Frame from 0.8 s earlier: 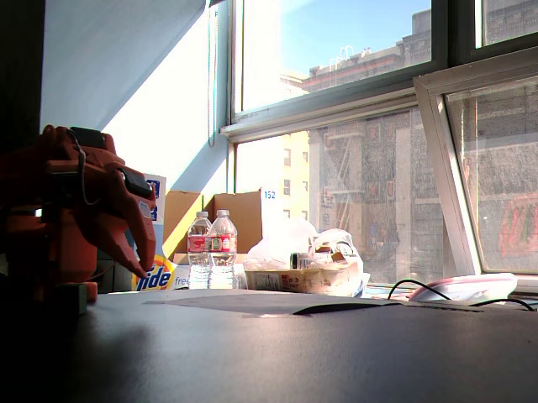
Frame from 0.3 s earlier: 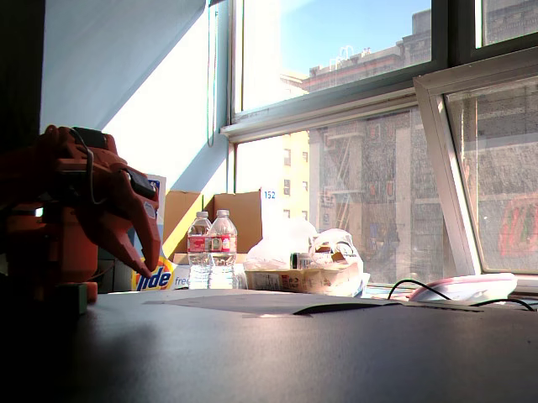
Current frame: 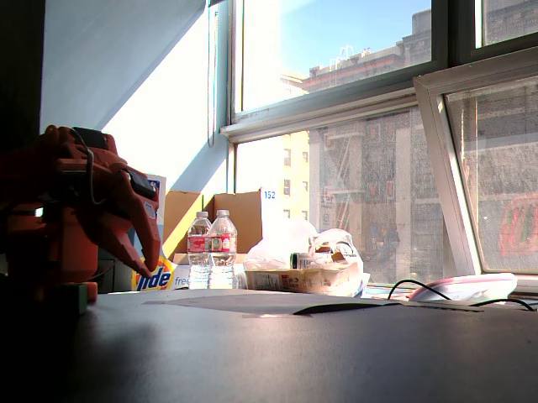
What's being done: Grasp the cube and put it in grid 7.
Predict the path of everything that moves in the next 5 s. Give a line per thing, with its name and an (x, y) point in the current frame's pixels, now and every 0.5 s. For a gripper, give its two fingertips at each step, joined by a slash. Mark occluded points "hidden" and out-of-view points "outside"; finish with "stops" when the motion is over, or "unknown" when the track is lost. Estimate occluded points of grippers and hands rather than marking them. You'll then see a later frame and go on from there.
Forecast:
dark green cube: (69, 299) (69, 299) (69, 299) (69, 299) (69, 299) (69, 299) (69, 299) (69, 299) (69, 299) (105, 266) (213, 227)
red robot gripper: (148, 275)/(152, 269) (148, 275)/(152, 269) (148, 275)/(152, 269) (148, 276)/(152, 270) (122, 212)/(127, 207) (68, 219)/(114, 213) (35, 247)/(111, 236) (37, 294)/(122, 271) (40, 311)/(99, 300) (88, 277)/(125, 270) (204, 237)/(227, 226)

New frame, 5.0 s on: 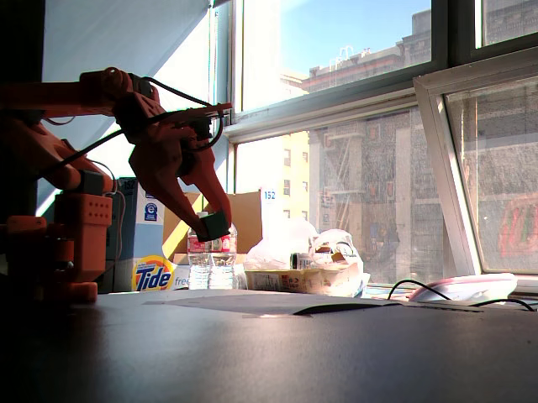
dark green cube: (213, 227) (257, 261) (277, 280) (282, 286) stops
red robot gripper: (204, 237)/(227, 226) (255, 268)/(267, 264) (277, 289)/(284, 284) (282, 286)/(295, 280) (299, 210)/(317, 201) (206, 221)/(216, 213) (149, 249)/(154, 242) (152, 279)/(157, 273) (159, 276)/(163, 270) stops

